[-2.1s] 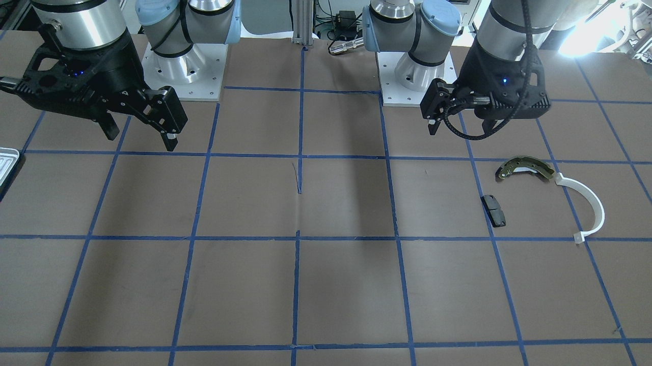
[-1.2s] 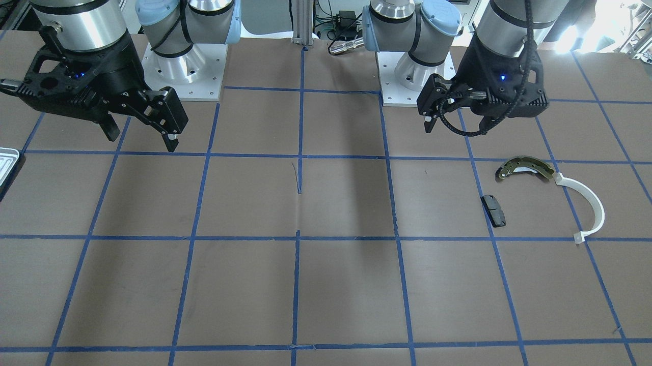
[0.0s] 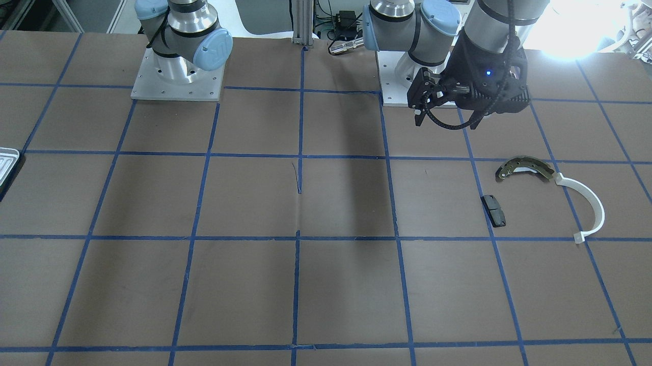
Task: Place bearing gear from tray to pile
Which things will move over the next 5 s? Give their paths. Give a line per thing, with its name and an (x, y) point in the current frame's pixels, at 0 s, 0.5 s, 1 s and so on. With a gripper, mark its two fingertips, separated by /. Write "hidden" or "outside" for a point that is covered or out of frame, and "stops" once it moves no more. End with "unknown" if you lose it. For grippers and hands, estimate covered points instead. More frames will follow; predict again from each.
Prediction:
robot's right gripper: outside outside outside outside outside outside outside outside (80, 154)/(68, 153) (200, 171)/(189, 169) (277, 198)/(267, 195)

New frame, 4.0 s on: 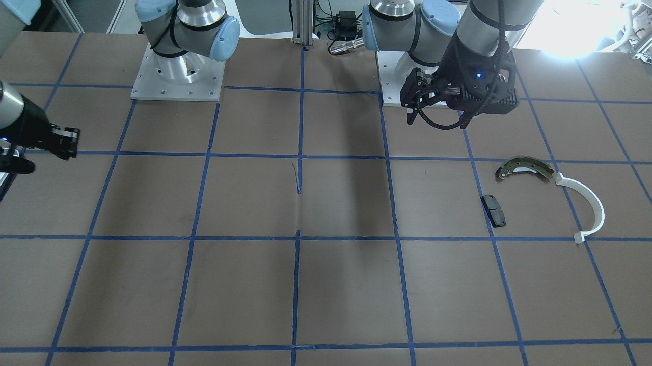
robot's left gripper: (459, 126)/(411, 122) (459, 126)/(411, 122) (458, 126)/(411, 122) (458, 126)/(411, 122) (458, 126)/(411, 122) (433, 147)/(387, 144) (357, 200)/(314, 196) (315, 231)/(276, 231) (302, 247)/(265, 251) (303, 256)/(271, 260) (291, 255)/(271, 257)
robot's right gripper: (74, 154)/(62, 152) (195, 170)/(184, 167) (275, 197)/(265, 194) (295, 207)/(285, 205) (306, 210)/(271, 201) (236, 210)/(191, 201) (79, 179)/(26, 175) outside outside outside outside

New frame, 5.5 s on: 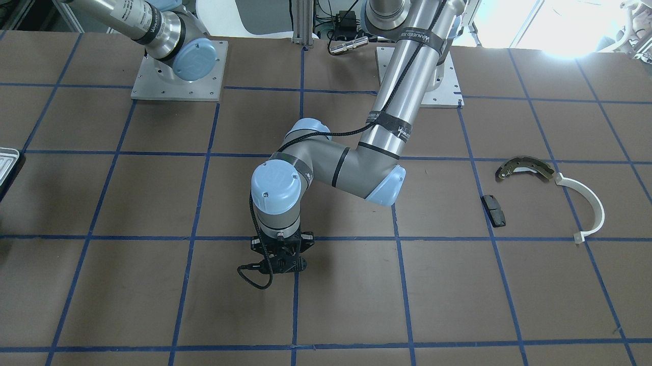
robot's left gripper: (289, 257)/(280, 258) (349, 249)/(340, 250) (445, 237)/(435, 236) (521, 229)/(512, 227) (544, 217)/(534, 215) (558, 218)/(527, 211) (525, 234)/(485, 225) (485, 229)/(445, 223) (467, 225)/(426, 221) (456, 224)/(416, 221) (434, 225)/(394, 222)
robot's right gripper: outside outside outside outside (4, 176)/outside (80, 173)/(68, 172) (163, 180)/(152, 178) (241, 194)/(232, 192) (304, 230)/(294, 228) (314, 237)/(302, 234) (323, 243)/(285, 234)

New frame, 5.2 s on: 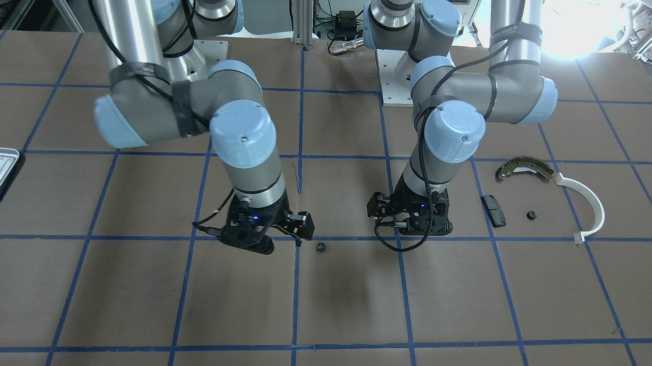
small black bearing gear: (321, 247) hidden hidden hidden hidden hidden hidden hidden hidden hidden (517, 217)
robot's left gripper: (419, 223)/(380, 222) (369, 226)/(332, 226) (343, 235)/(306, 236) (339, 244)/(303, 246) (329, 246)/(311, 247) (336, 247)/(324, 248) (424, 240)/(411, 239) (508, 223)/(496, 221) (526, 214)/(515, 212) (526, 216)/(515, 214) (539, 216)/(513, 211)
robot's right gripper: (303, 246)/(262, 236) (208, 203)/(156, 195) (174, 143)/(117, 138) stops

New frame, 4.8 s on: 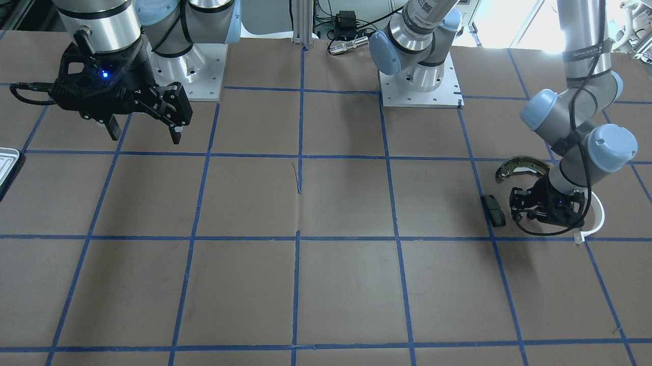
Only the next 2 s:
robot's left gripper: (529, 216)/(514, 213) (549, 217)/(516, 212) (524, 218)/(487, 215) (472, 154)/(421, 149) (462, 121)/(410, 117)

